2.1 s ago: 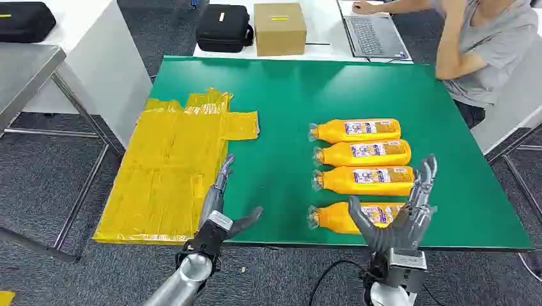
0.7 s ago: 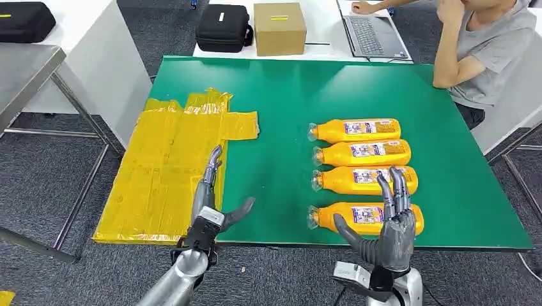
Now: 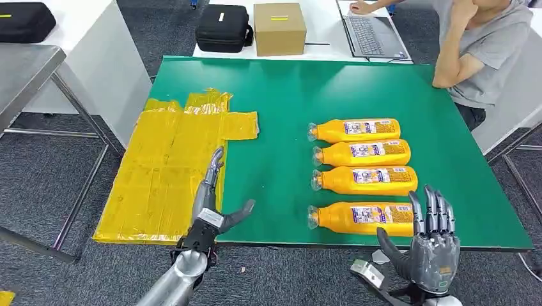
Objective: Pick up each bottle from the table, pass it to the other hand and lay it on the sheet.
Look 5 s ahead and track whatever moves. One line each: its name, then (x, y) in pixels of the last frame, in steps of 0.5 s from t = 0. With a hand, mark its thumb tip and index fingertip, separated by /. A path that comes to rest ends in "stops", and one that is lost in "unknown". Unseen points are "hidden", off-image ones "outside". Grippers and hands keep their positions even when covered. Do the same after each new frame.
orange detergent bottle: (368, 218) (368, 218) (368, 218) (368, 218) (368, 218) (368, 218) (366, 216) (365, 212) (366, 209) (365, 209) (366, 202)
left robot hand: (252, 201)/(221, 148) (259, 200)/(228, 149) (265, 201)/(235, 150) (269, 202)/(239, 150) (269, 202)/(240, 149) (273, 201)/(244, 148) (275, 202)/(246, 149) (280, 200)/(251, 145) (286, 199)/(258, 142) (285, 198)/(257, 142) (280, 194)/(249, 140)
right robot hand: (379, 229)/(412, 193) (379, 238)/(401, 195) (379, 241)/(387, 197) (379, 242)/(387, 198) (383, 242)/(390, 198) (389, 239)/(396, 196) (388, 237)/(397, 193) (383, 232)/(394, 191) (387, 231)/(393, 194) (387, 232)/(393, 196) (386, 227)/(400, 197)
human hand on the right: (474, 6)/(461, 0) (473, 6)/(459, 0) (476, 3)/(463, 0) (478, 3)/(464, 0) (481, 4)/(467, 0) (486, 5)/(472, 0) (478, 7)/(462, 0) (474, 12)/(456, 1) (479, 15)/(460, 2) (478, 12)/(460, 0) (471, 6)/(454, 0)

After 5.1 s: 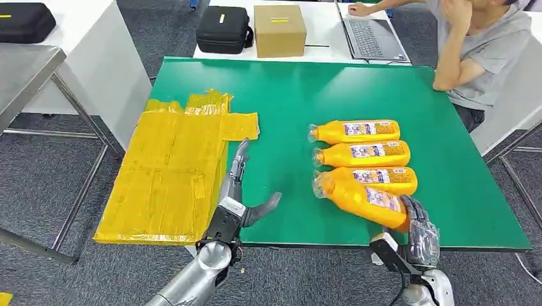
orange detergent bottle: (366, 200) (364, 195) (360, 186) (349, 180) (325, 172) (308, 168) (297, 167) (292, 167) (287, 167) (273, 168) (264, 168)
left robot hand: (279, 194)/(247, 139) (265, 188)/(232, 147) (276, 199)/(252, 165) (286, 201)/(261, 160) (299, 203)/(274, 162) (305, 201)/(278, 157) (309, 197)/(281, 150) (311, 192)/(285, 143) (310, 189)/(284, 139) (301, 183)/(267, 131) (297, 178)/(261, 129)
right robot hand: (385, 227)/(401, 197) (382, 220)/(404, 189) (376, 211)/(404, 178) (362, 207)/(390, 173) (339, 197)/(366, 163) (323, 194)/(349, 158) (313, 193)/(337, 155) (307, 193)/(329, 153) (301, 192)/(322, 151) (291, 195)/(308, 151) (284, 198)/(299, 152)
human hand on the right: (469, 5)/(453, 0) (492, 5)/(484, 0) (494, 8)/(492, 0) (493, 6)/(491, 0) (505, 6)/(501, 0) stops

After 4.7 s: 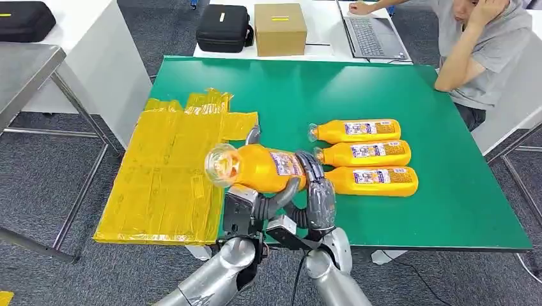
orange detergent bottle: (264, 169) (264, 167) (263, 165) (263, 163) (252, 154) (249, 157) (224, 161) (205, 174) (200, 179) stops
left robot hand: (296, 179)/(257, 127) (297, 178)/(264, 131) (297, 176)/(271, 135) (299, 176)/(275, 136) (280, 166)/(258, 131) (252, 175)/(253, 134) (224, 178)/(230, 139) (211, 189)/(216, 156) (208, 193)/(212, 161) stops
right robot hand: (285, 197)/(300, 152) (282, 199)/(299, 151) (279, 201)/(298, 151) (274, 205)/(299, 153) (275, 199)/(313, 151) (278, 201)/(318, 155) (281, 204)/(323, 167) (283, 207)/(326, 174) stops
human hand on the right: (506, 6)/(504, 0) (506, 6)/(504, 0) (506, 6)/(504, 0) (504, 5)/(500, 0) (496, 4)/(491, 0) (495, 3)/(490, 0) (493, 3)/(488, 0) (490, 3)/(485, 0) (487, 4)/(481, 0) (484, 4)/(476, 0) (484, 4)/(474, 0)

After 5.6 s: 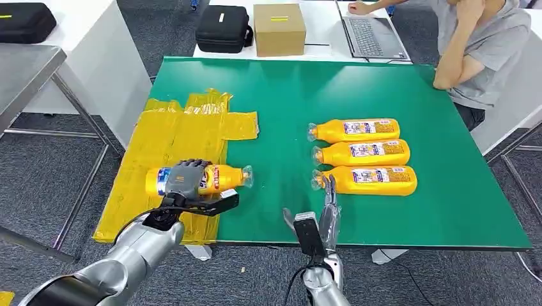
orange detergent bottle: (196, 179) (199, 179) (201, 178) (201, 178) (201, 178) (201, 178) (201, 178) (201, 178) (201, 178) (200, 151) (200, 124)
orange detergent bottle: (367, 181) (367, 181) (367, 181) (367, 181) (367, 181) (367, 181) (367, 181) (367, 181) (367, 181) (369, 192) (371, 202)
left robot hand: (206, 194)/(210, 161) (211, 195)/(215, 159) (220, 201)/(225, 162) (245, 211)/(253, 168) (259, 207)/(266, 162) (253, 199)/(263, 156) (245, 207)/(250, 155) (246, 200)/(230, 151) (237, 198)/(214, 150) (240, 196)/(215, 147) (243, 194)/(217, 143)
right robot hand: (285, 209)/(327, 178) (286, 210)/(327, 178) (286, 210)/(328, 178) (288, 211)/(329, 179) (291, 211)/(334, 179) (296, 209)/(341, 178) (311, 204)/(366, 172) (309, 202)/(369, 165) (341, 201)/(395, 166) (353, 201)/(404, 166) (364, 202)/(412, 166)
human hand on the left: (353, 13)/(348, 10) (353, 13)/(348, 10) (353, 13)/(348, 10) (353, 13)/(348, 10) (353, 13)/(348, 10) (353, 13)/(348, 10) (353, 13)/(348, 10) (366, 7)/(359, 3) (412, 32)/(401, 36) (369, 56)/(357, 55) (325, 80)/(312, 73)
human hand on the right: (483, 4)/(473, 0) (482, 4)/(472, 0) (486, 5)/(479, 0) (501, 8)/(505, 0) (503, 9)/(508, 0) (504, 11)/(509, 1) (503, 10)/(508, 0) (477, 19)/(493, 10) (401, 164)/(407, 187) (409, 161)/(411, 178) (417, 157)/(415, 169)

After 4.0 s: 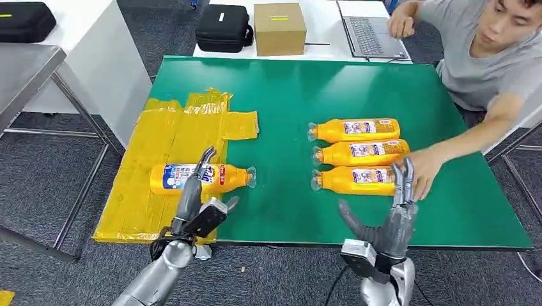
orange detergent bottle: (201, 178) (200, 151) (200, 124) (200, 97) stops
orange detergent bottle: (367, 181) (369, 192) (371, 202) (373, 213) stops
left robot hand: (237, 198)/(214, 150) (240, 196)/(215, 147) (243, 194)/(217, 143) (246, 193)/(218, 139) (243, 194)/(215, 140) (243, 196)/(215, 141) (244, 199)/(216, 143) (245, 199)/(218, 144) (246, 196)/(218, 142) stops
right robot hand: (341, 201)/(395, 166) (353, 201)/(404, 166) (364, 202)/(412, 166) (376, 202)/(421, 167) (375, 214)/(412, 179) (382, 225)/(414, 188) (388, 234)/(413, 193) (389, 236)/(413, 196) (387, 230)/(414, 192) (385, 227)/(410, 189) (390, 228)/(408, 191)
human hand on the left: (412, 32)/(401, 36) (369, 56)/(357, 55) (325, 80)/(312, 73) (282, 104)/(267, 91) (360, 19)/(351, 15) (362, 13)/(356, 9) (355, 15)/(350, 12) (350, 15)/(345, 12) (346, 14)/(340, 11) stops
human hand on the right: (401, 164)/(407, 187) (409, 161)/(411, 178) (417, 157)/(415, 169) (424, 154)/(419, 161) (431, 119)/(437, 133) (425, 102)/(432, 116) (422, 98)/(428, 109) (434, 68)/(433, 73) (464, 2)/(450, 0) (483, 8)/(458, 0) (486, 7)/(462, 0)

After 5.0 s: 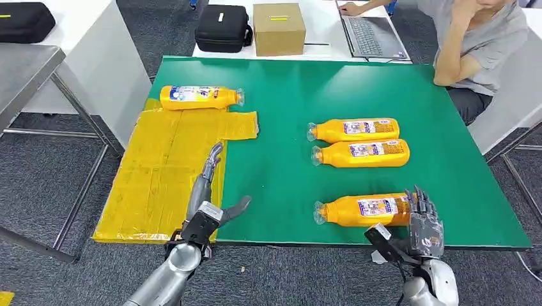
orange detergent bottle: (372, 210) (369, 208) (366, 205) (375, 198) (384, 191) (378, 186) (362, 182) (346, 178) (329, 171) (312, 165) (295, 167)
left robot hand: (250, 197)/(221, 144) (252, 198)/(223, 143) (253, 199)/(225, 143) (254, 196)/(226, 141) (255, 194)/(227, 139) (260, 194)/(232, 143) (266, 196)/(240, 149) (274, 198)/(247, 153) (282, 199)/(255, 154) (290, 200)/(263, 155) (290, 187)/(264, 146)
right robot hand: (390, 228)/(408, 191) (386, 225)/(400, 188) (383, 222)/(392, 186) (388, 220)/(401, 187) (393, 217)/(409, 189) (384, 213)/(404, 186) (368, 208)/(389, 181) (351, 203)/(375, 175) (334, 197)/(361, 168) (318, 191)/(346, 160) (302, 192)/(330, 157)

